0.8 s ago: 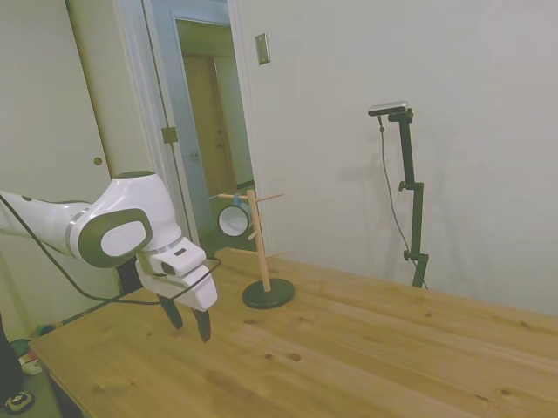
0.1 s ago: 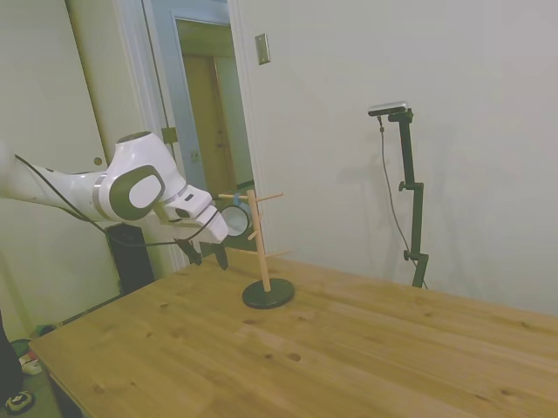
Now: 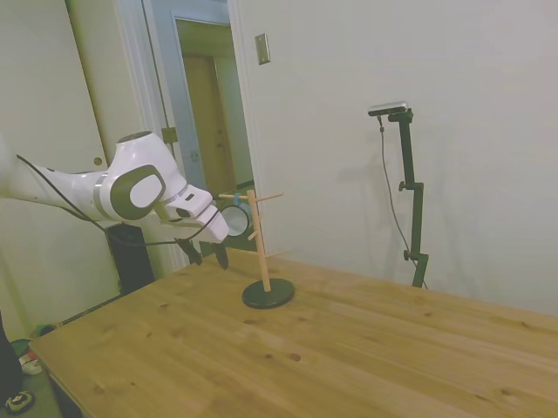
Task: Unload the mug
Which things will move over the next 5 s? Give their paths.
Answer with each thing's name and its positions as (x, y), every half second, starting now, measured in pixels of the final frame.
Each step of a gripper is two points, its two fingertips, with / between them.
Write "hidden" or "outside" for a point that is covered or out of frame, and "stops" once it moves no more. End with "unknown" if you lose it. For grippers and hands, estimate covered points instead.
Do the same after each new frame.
blue enamel mug: (235, 219) (235, 219) (235, 219) (235, 219) (235, 219) (235, 218) (236, 217) (238, 214) (232, 214) (223, 211) (212, 211)
gripper: (226, 266)/(202, 262) (229, 247)/(205, 246) (230, 233)/(207, 232) (231, 222)/(209, 222) (237, 223)/(215, 223) (235, 222)/(218, 222) (229, 222)/(224, 222) (227, 220)/(226, 220) (222, 216)/(222, 216) (213, 212)/(213, 212) (201, 212)/(201, 212)

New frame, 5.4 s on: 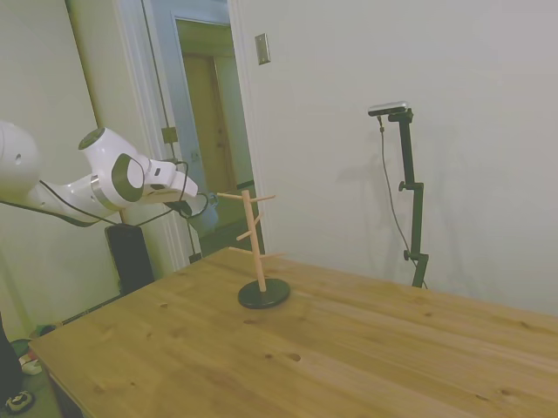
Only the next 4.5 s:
blue enamel mug: (201, 212) (204, 242) (208, 271) (223, 299) (246, 320) (257, 332) (260, 336) stops
gripper: (189, 213)/(189, 213) (171, 244)/(171, 244) (185, 265)/(185, 265) (216, 297)/(216, 297) (241, 318)/(241, 318) (245, 328)/(245, 328) (250, 332)/(250, 332) (250, 333)/(250, 333) (247, 330)/(244, 329) (243, 302)/(228, 299)

